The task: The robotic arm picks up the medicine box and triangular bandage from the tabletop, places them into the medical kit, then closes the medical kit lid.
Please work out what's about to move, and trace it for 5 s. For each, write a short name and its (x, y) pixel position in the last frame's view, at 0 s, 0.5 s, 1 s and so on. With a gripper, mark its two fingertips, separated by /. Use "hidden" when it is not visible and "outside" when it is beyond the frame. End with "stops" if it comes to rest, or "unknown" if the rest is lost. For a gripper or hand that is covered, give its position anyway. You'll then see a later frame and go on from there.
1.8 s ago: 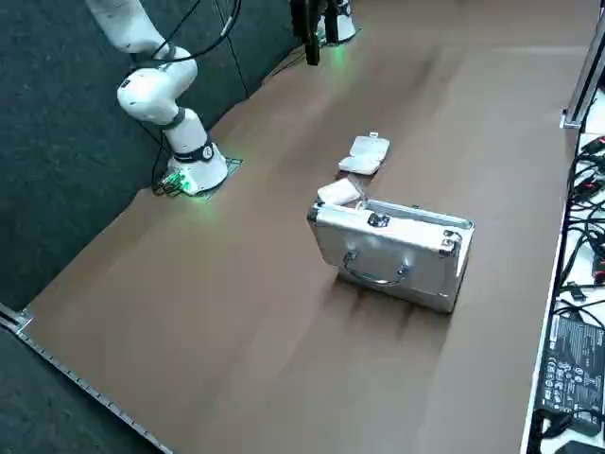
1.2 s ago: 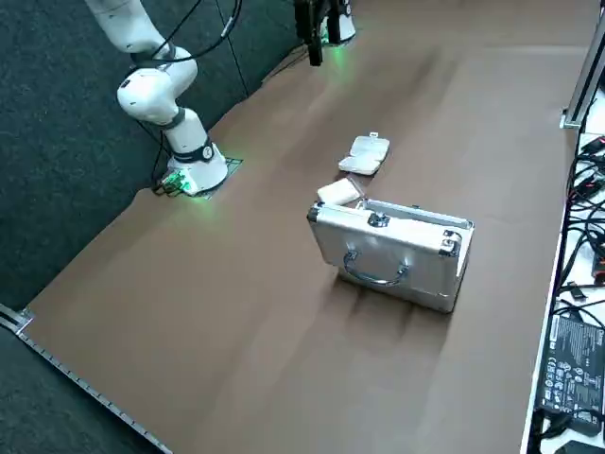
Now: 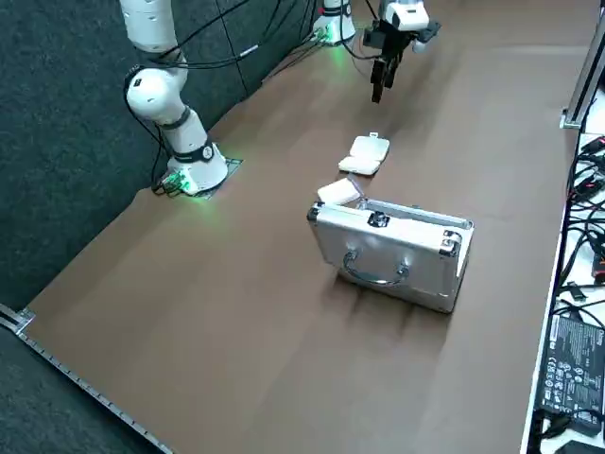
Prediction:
white plastic medicine box: (365, 154) (365, 154) (365, 154) (365, 154) (366, 154) (374, 145) (378, 148) (373, 169) (374, 187) (379, 203) (375, 215)
gripper: (376, 101)/(388, 87) (376, 116)/(387, 110) (373, 132)/(382, 128) (372, 136)/(377, 134) (375, 137)/(376, 137) (393, 118)/(393, 118) (383, 108)/(384, 108) (380, 129)/(380, 129) (382, 152)/(382, 152) (387, 166)/(387, 166) (384, 180)/(384, 180)

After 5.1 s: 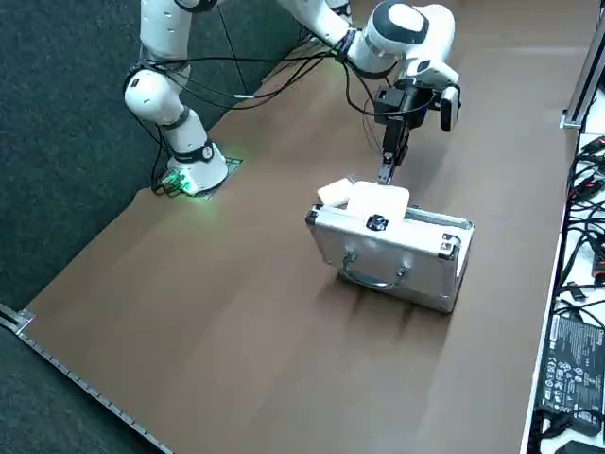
white plastic medicine box: (374, 217) (375, 223) (376, 229) (377, 234) (378, 237) (379, 238) (380, 238) (381, 237) stops
gripper: (383, 182)/(383, 182) (381, 192)/(381, 192) (382, 201)/(383, 202) (384, 206)/(384, 207) (383, 214)/(383, 214) (381, 215)/(383, 216) (380, 209)/(388, 217) (380, 196)/(391, 203) (375, 194)/(388, 197) (378, 175)/(390, 172) (377, 154)/(388, 144)

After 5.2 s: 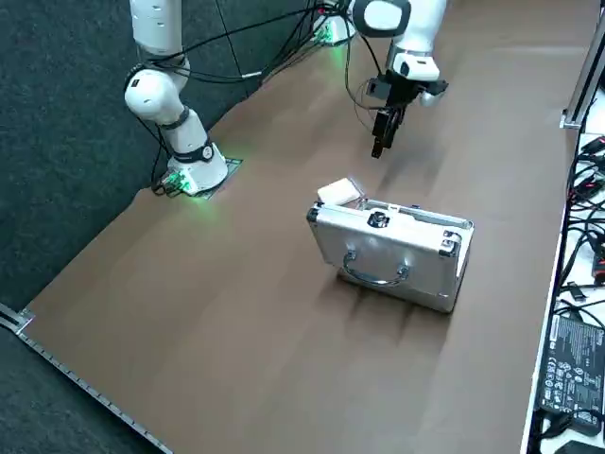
white bandage in clear bag: (341, 192) (341, 192) (341, 192) (341, 192) (341, 192) (357, 181) (380, 164) (399, 154) (406, 161) (414, 167) (416, 190)
gripper: (376, 156)/(387, 147) (372, 167)/(384, 160) (365, 182)/(374, 179) (362, 186)/(370, 185) (359, 190)/(367, 189) (359, 190)/(359, 190) (379, 169)/(380, 169) (399, 136)/(399, 136) (412, 133)/(412, 133) (429, 146)/(429, 146) (442, 165)/(442, 165)

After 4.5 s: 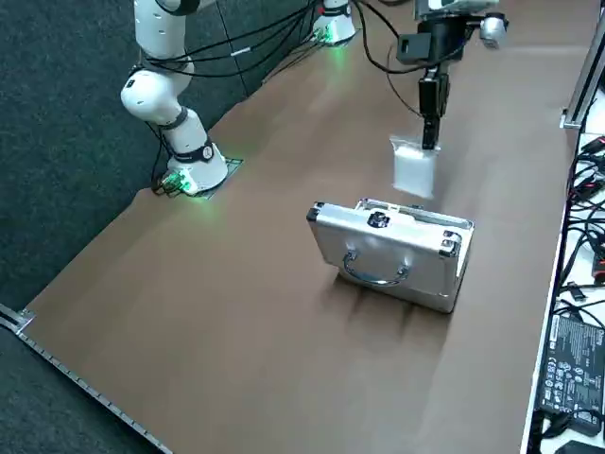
white bandage in clear bag: (414, 167) (416, 190) (418, 214) (420, 229) hidden hidden hidden hidden hidden hidden hidden
gripper: (429, 146)/(429, 146) (442, 165)/(442, 165) (443, 203)/(443, 203) (437, 217)/(437, 217) (436, 223)/(436, 223) (441, 230)/(441, 230) (444, 226)/(445, 224) (449, 205)/(454, 197) (435, 187)/(443, 179) (396, 189)/(402, 182) (363, 215)/(363, 214)

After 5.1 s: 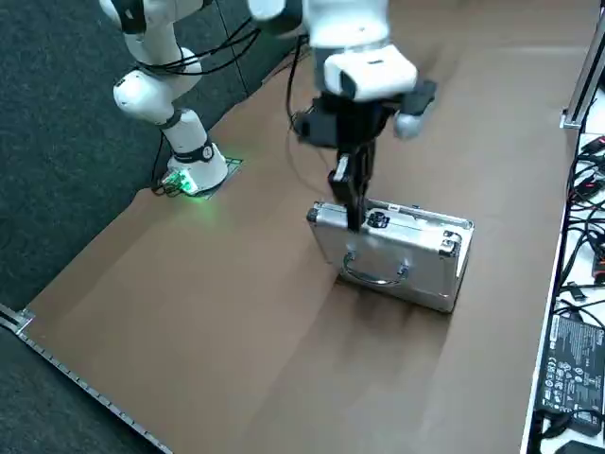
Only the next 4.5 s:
silver medical kit with hinged lid: (392, 254) (397, 252) (401, 250) stops
gripper: (357, 221)/(357, 221) (349, 250)/(349, 250) (388, 218)/(388, 218) (407, 189)/(407, 188) (408, 179)/(408, 175) (401, 137)/(406, 118) (380, 86)/(389, 60) (357, 61)/(371, 38) (306, 45)/(325, 25) (297, 52)/(317, 31)

